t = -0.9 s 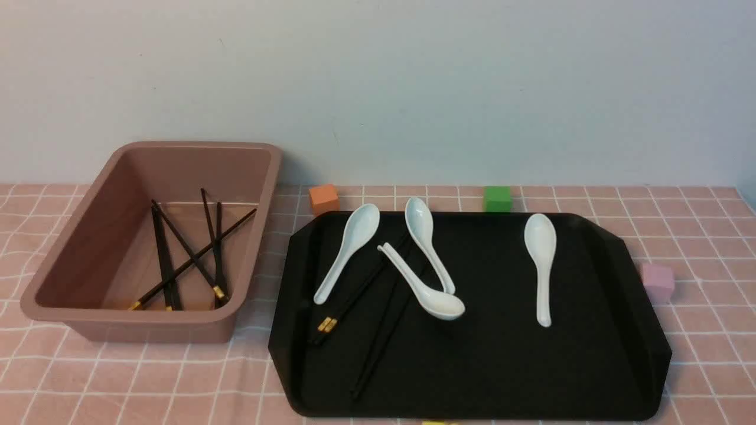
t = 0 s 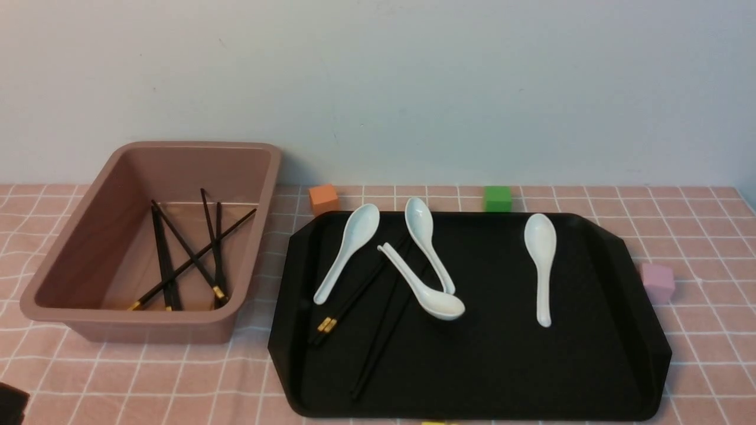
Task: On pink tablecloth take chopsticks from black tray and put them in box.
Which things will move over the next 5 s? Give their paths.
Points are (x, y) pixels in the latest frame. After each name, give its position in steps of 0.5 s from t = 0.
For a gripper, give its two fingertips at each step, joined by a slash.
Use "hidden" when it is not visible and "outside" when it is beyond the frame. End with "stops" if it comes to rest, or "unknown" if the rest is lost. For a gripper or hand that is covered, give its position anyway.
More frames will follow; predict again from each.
black chopstick pair with gold bands: (360, 292) (360, 292) (360, 292) (360, 292) (360, 292) (360, 292) (361, 292) (356, 287) (344, 251) (246, 209) (172, 220)
robot's left gripper: outside (33, 341)/(35, 337) (272, 317)/(272, 317) (362, 281)/(362, 281) (358, 284)/(372, 290) (346, 291)/(370, 303) (350, 299)/(370, 310) (353, 308)/(363, 313) (331, 276)/(343, 280) (257, 201)/(271, 204) (154, 224)/(168, 224)

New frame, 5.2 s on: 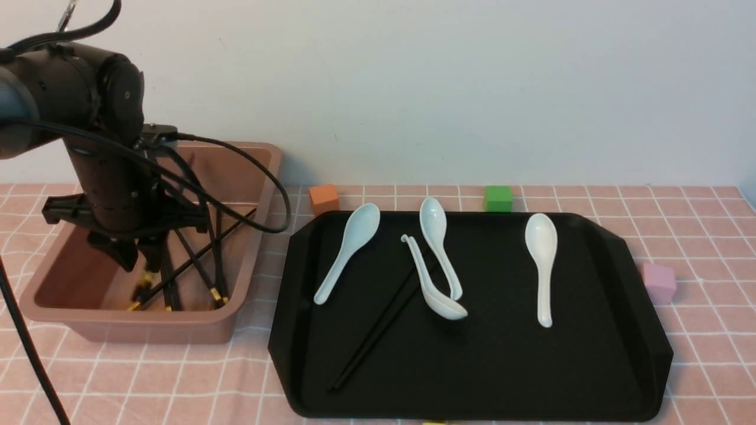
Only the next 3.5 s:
black chopstick pair with gold bands: (164, 235) (170, 254) stops
robot's left gripper: (158, 235)/(178, 235) (134, 164)/(158, 161) outside outside outside outside stops

